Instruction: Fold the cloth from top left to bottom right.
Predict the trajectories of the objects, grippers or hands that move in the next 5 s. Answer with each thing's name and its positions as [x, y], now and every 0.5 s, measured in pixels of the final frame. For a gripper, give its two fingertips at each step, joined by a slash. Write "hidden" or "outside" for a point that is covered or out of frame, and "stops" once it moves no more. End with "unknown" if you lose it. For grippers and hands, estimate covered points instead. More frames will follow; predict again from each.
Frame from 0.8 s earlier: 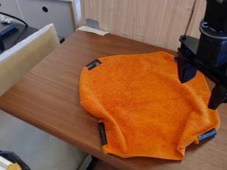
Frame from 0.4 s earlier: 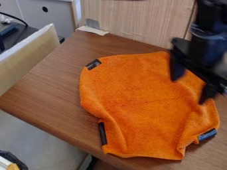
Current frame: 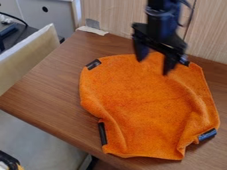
orange cloth: [148, 103] [148, 103] [148, 103] [147, 103] [146, 103] [145, 103] [144, 104] [154, 109] [160, 112] [162, 114] [162, 115]
black robot gripper: [139, 62]/[165, 75] [104, 51]/[127, 58] [85, 52]/[105, 58] [83, 60]/[99, 65] [87, 68]/[94, 69] [87, 68]/[91, 69] [96, 57]/[99, 58] [139, 61]/[142, 61] [168, 86]/[172, 88] [176, 105]/[186, 111] [172, 97]/[188, 109]

